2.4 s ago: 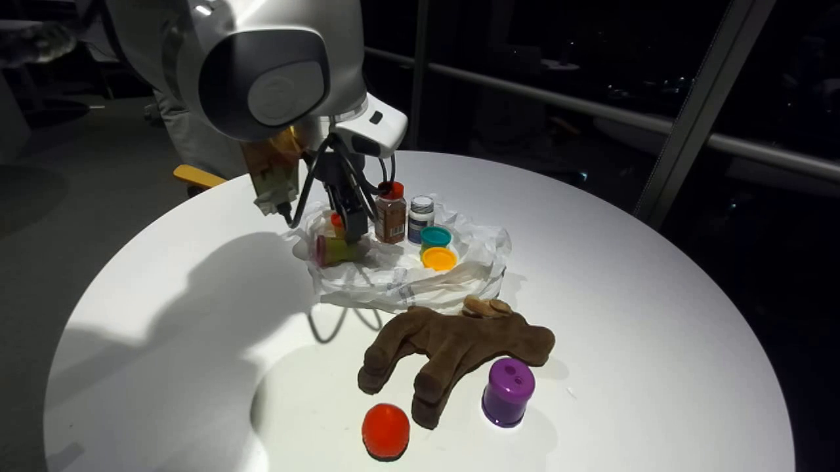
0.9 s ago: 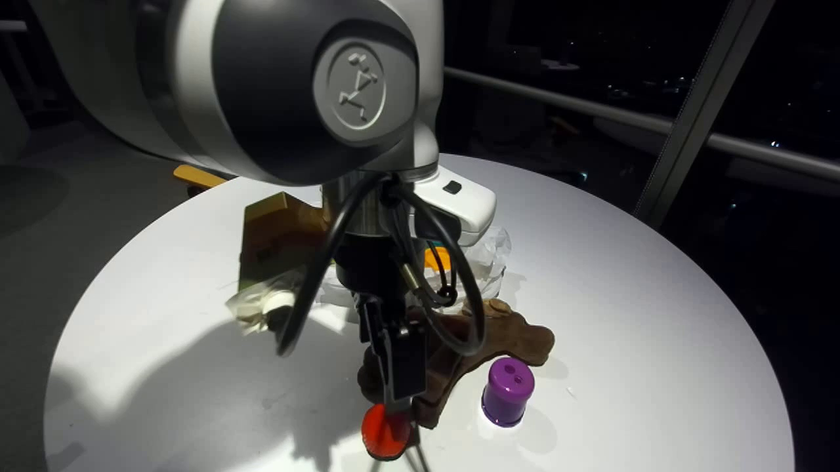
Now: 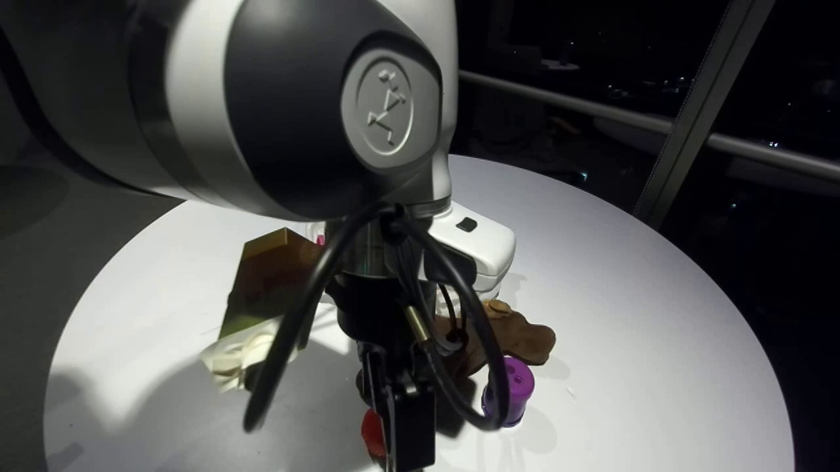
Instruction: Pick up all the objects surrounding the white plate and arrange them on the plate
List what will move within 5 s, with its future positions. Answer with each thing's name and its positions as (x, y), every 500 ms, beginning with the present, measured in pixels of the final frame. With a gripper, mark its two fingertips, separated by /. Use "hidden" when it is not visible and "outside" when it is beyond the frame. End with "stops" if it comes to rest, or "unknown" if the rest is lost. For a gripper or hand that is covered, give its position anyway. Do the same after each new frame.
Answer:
red ball-shaped toy: (386, 430) (386, 430) (384, 429) (391, 428) (365, 289) (350, 231) (370, 222) (383, 237) stops
gripper: outside/(375, 395) outside/(352, 398) (388, 457)/(361, 401) (396, 461)/(378, 419) (381, 316)/(362, 287) (345, 232)/(331, 212) (378, 236)/(365, 218) (398, 239)/(377, 211) (425, 235)/(391, 199) (479, 302)/(423, 247) (489, 359)/(434, 295)

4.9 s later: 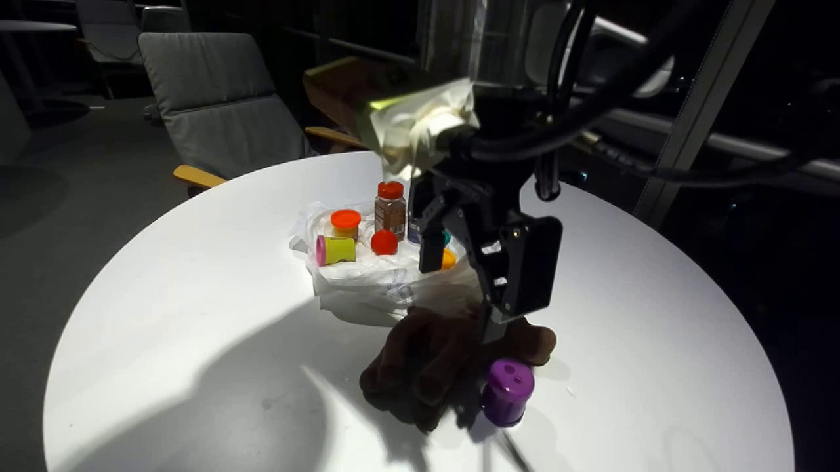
purple plastic container: (508, 391) (506, 391) (505, 391) (506, 392) (512, 399) (494, 324) (460, 259) (429, 254) (401, 249) stops
gripper: (491, 337)/(434, 275) (504, 400)/(453, 331) (526, 408)/(481, 337) (540, 412)/(499, 342) (529, 423)/(508, 381) (539, 366)/(517, 325) (410, 224)/(395, 201) (385, 236)/(373, 218) (409, 256)/(395, 240) (415, 239)/(389, 218) (425, 223)/(381, 202)

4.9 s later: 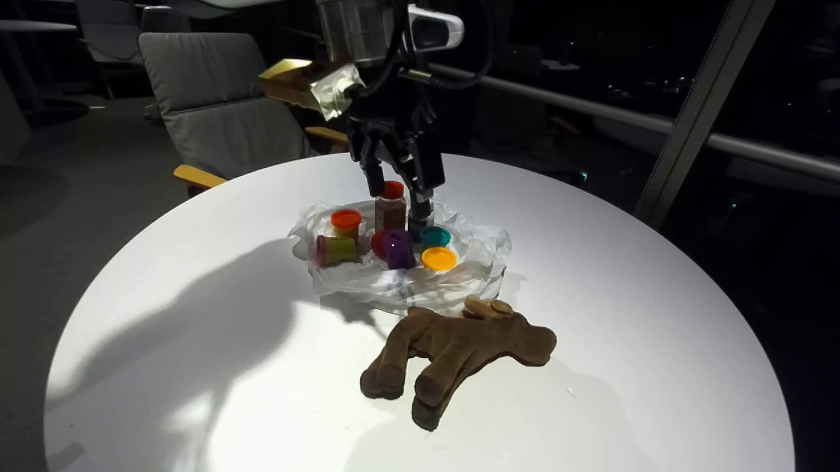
brown plush moose: (454, 355) (454, 355) (465, 360) (473, 362) (497, 363) (495, 269) (457, 238) (412, 225) (391, 219) (405, 224) (409, 227)
gripper: (423, 217)/(380, 197) (453, 317)/(404, 286) (481, 358)/(430, 322) (483, 374)/(444, 344) (489, 360)/(477, 348) (504, 270)/(494, 263) (370, 179)/(362, 175) (361, 206)/(355, 203) (386, 210)/(378, 207) (405, 206)/(378, 196) (408, 156)/(372, 146)

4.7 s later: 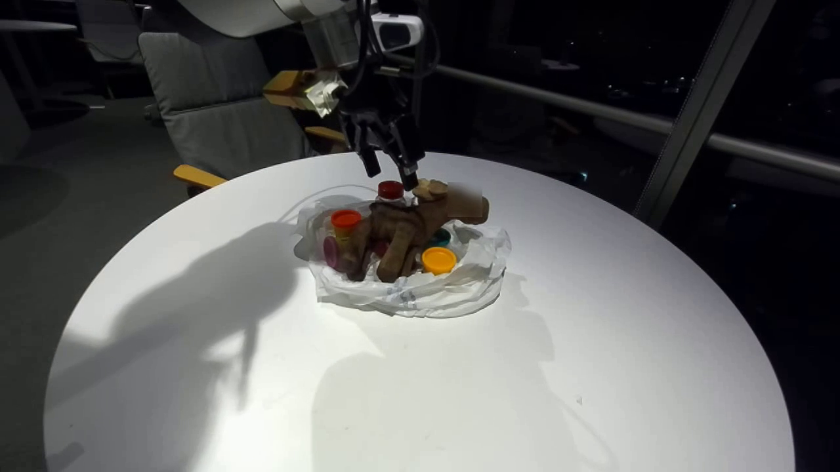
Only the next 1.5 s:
gripper: (411, 187)/(376, 175) (379, 116)/(344, 110) (212, 30)/(185, 42) outside/(23, 2)

